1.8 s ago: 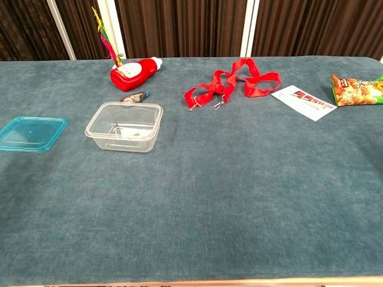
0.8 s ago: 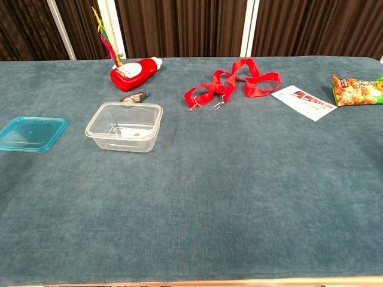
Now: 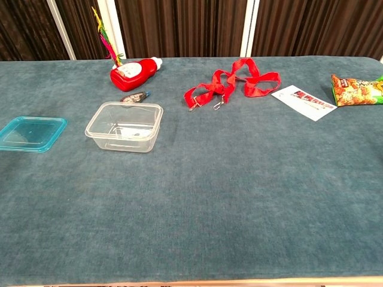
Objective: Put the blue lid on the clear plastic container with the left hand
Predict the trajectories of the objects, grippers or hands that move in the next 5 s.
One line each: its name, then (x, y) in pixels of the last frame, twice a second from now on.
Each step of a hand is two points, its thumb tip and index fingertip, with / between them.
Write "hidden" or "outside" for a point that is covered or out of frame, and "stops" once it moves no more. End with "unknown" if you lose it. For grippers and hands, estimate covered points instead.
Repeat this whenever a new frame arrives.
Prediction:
blue plastic lid: (29, 133) (29, 133) (29, 133) (29, 133) (29, 133) (29, 133) (29, 133) (30, 133) (30, 132) (29, 129) (26, 120)
left robot hand: outside (0, 115)/(8, 69) (0, 128)/(20, 84) (2, 141)/(39, 97) (8, 149)/(46, 105) (11, 152)/(50, 108) (13, 154)/(51, 110) (15, 153)/(53, 109) (16, 152)/(53, 107) (15, 150)/(51, 105) (12, 141)/(48, 95)

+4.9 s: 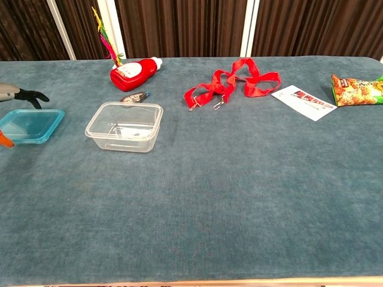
blue plastic lid: (26, 126) (30, 99) (57, 69) (90, 75) (112, 90) (120, 100) (120, 108) (121, 112) (120, 114) (121, 116) (122, 117)
left robot hand: (13, 145)/(48, 100) (15, 120)/(54, 72) (39, 89)/(81, 40) (73, 94)/(115, 49) (97, 109)/(136, 64) (107, 120)/(143, 74) (107, 127)/(143, 81) (108, 131)/(144, 86) (107, 135)/(143, 89) (108, 136)/(144, 91) (108, 138)/(145, 93)

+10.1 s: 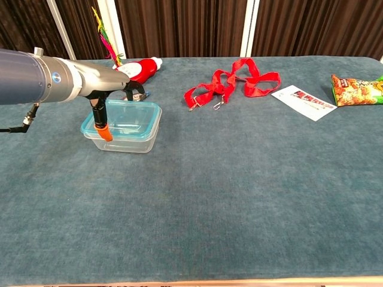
left robot hand: (110, 141)/(144, 94) (111, 141)/(143, 94) (111, 140)/(143, 93) (110, 138)/(143, 91) (109, 131)/(146, 83) (110, 121)/(154, 74) (109, 119)/(157, 76) (111, 124)/(158, 83) (111, 126)/(159, 86) (108, 128)/(156, 89) (108, 129)/(157, 90)

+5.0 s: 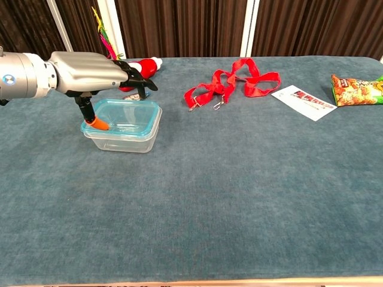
left robot hand: (108, 129)/(157, 90) (109, 130)/(158, 92) (110, 131)/(159, 93) (112, 133)/(159, 96) (114, 132)/(159, 98) (116, 131)/(158, 99) (117, 130)/(157, 99) (118, 129)/(158, 101) (116, 130)/(157, 101) (111, 129)/(153, 92) (111, 114)/(145, 74)

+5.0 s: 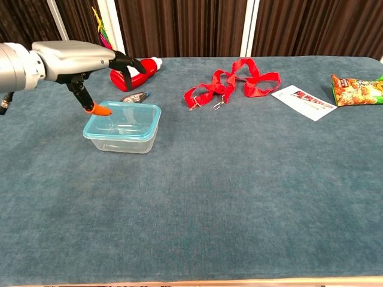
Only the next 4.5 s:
left robot hand: (111, 113)/(145, 72) (111, 102)/(136, 81) (112, 87)/(119, 86) (109, 88)/(110, 94) (105, 93)/(107, 99) (108, 99)/(110, 105) (111, 104)/(112, 109) (110, 107)/(112, 112) (112, 107)/(113, 113) (117, 96)/(121, 100)

